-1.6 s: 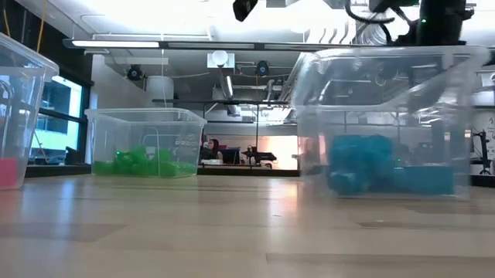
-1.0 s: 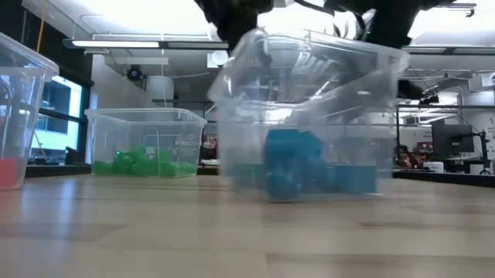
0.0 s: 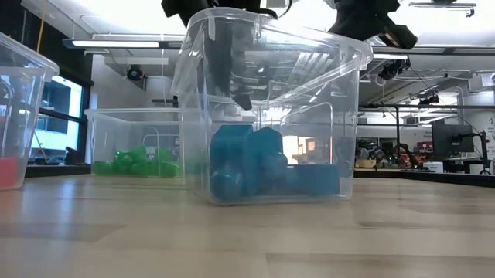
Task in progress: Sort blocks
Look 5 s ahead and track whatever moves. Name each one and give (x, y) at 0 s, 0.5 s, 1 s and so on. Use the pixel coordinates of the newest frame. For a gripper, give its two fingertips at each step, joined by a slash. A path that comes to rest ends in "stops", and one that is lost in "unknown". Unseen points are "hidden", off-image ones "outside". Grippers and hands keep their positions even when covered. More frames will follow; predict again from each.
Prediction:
clear bin of blue blocks: (271, 110) (263, 110) (255, 109) (245, 109) (227, 107) (219, 107) (222, 109) (222, 107) (217, 111) (213, 115) (212, 114)
blue hexagonal block: (264, 160) (255, 160) (247, 160) (238, 160) (225, 160) (220, 160) (224, 160) (222, 159) (217, 150) (216, 145) (221, 143)
robot's left gripper: (250, 108)/(250, 108) (263, 127)/(259, 126) (274, 113)/(268, 114) (254, 63)/(249, 62) (250, 102)/(243, 104) (249, 116)/(249, 116) (209, 110)/(209, 110) (215, 119)/(215, 119) (222, 148)/(222, 148) (220, 144)/(220, 144) (200, 167)/(200, 167)
robot's right gripper: (330, 60)/(330, 60) (333, 60)/(333, 60) (332, 59)/(332, 59) outside outside outside (308, 3)/(308, 3) (315, 12)/(315, 12) (313, 19)/(313, 19) stops

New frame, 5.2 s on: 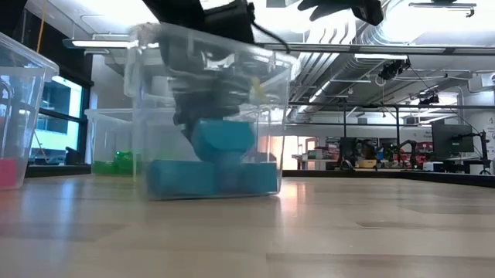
clear bin of blue blocks: (211, 114) (207, 110) (208, 114) (215, 118) (218, 117) (213, 117) (214, 122) (204, 119) (200, 120) (209, 125) (208, 125)
pink block: hidden hidden hidden hidden hidden (252, 173) (251, 173) (243, 173) (238, 173) hidden hidden
blue hexagonal block: (223, 141) (219, 139) (219, 140) (224, 141) (228, 139) (224, 138) (224, 142) (213, 141) (210, 142) (220, 147) (219, 149)
robot's left gripper: (208, 178)/(208, 178) (238, 143)/(238, 143) (225, 152)/(226, 155) (224, 174)/(229, 178) (238, 182)/(239, 184) (254, 152)/(251, 158) (254, 156)/(253, 161) (247, 174)/(244, 176) (244, 142)/(239, 145) (232, 153)/(229, 158) (224, 179)/(225, 183)
robot's right gripper: (310, 21)/(310, 21) (310, 22)/(310, 22) (310, 22)/(310, 22) (309, 20)/(309, 20) (310, 17)/(310, 17) (310, 17)/(310, 17) (302, 7)/(302, 7) (299, 9)/(299, 9) (292, 3)/(292, 3) outside outside

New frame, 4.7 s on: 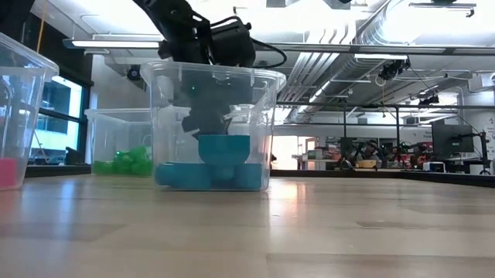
clear bin of blue blocks: (212, 127) (205, 124) (198, 120) (191, 117) (196, 118) (200, 120) (207, 122) (215, 123) (222, 124) (216, 125) (205, 125)
pink block: hidden hidden hidden (247, 175) (255, 174) (255, 174) (261, 174) (267, 174) (274, 174) (265, 142) (247, 93)
blue hexagonal block: (224, 149) (215, 149) (206, 149) (196, 149) (202, 149) (204, 150) (208, 151) (213, 151) (219, 151) (211, 151) (193, 151)
robot's left gripper: (224, 167)/(221, 173) (230, 180)/(235, 179) (230, 163)/(229, 157) (239, 178)/(235, 178) (246, 172)/(246, 172) (246, 136)/(246, 136) (250, 151)/(245, 153) (254, 173)/(249, 176) (254, 187)/(253, 188) (251, 146)/(250, 146) (197, 73)/(197, 71)

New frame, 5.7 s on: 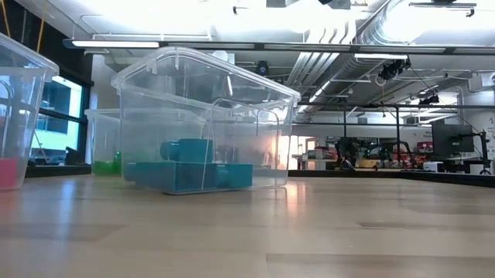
clear bin of blue blocks: (205, 125) (205, 125) (205, 125) (261, 134) (308, 140) (329, 141) (329, 141) (333, 142) (358, 145) (371, 146) (371, 146)
blue hexagonal block: (193, 151) (193, 151) (193, 151) (255, 155) (303, 157) (319, 158) (319, 158) (321, 158) (335, 158) (343, 159) (343, 159)
robot's left gripper: outside outside outside (126, 0)/outside (160, 8)/outside (183, 35)/(185, 25) (194, 41)/(197, 30) outside (189, 3)/outside (196, 0)/outside (185, 36)/(185, 20)
robot's right gripper: outside outside (253, 90)/(253, 90) (294, 114)/(294, 114) (352, 117)/(352, 117) (365, 84)/(365, 84) (271, 30)/(271, 30) (276, 103)/(276, 103) (304, 115)/(304, 115) (298, 89)/(298, 89) (308, 52)/(308, 52)

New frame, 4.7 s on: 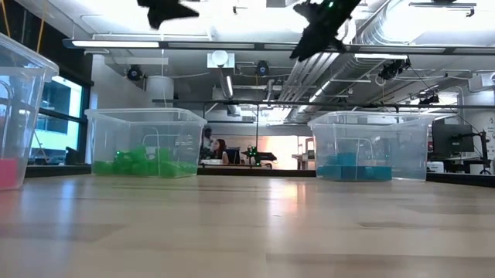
robot's left gripper: (200, 11)/outside (175, 55)/(176, 39) (161, 85)/(161, 69) (161, 89)/(159, 71) (161, 89)/(159, 71) (161, 89)/(159, 71) (160, 89)/(159, 72) (140, 58)/(135, 38) (132, 40)/(124, 18) (133, 57)/(125, 42) (132, 73)/(123, 61)
robot's right gripper: (297, 62)/(297, 62) (310, 51)/(310, 51) (339, 22)/(339, 22) outside (380, 37)/(380, 37) (396, 64)/(396, 64) stops

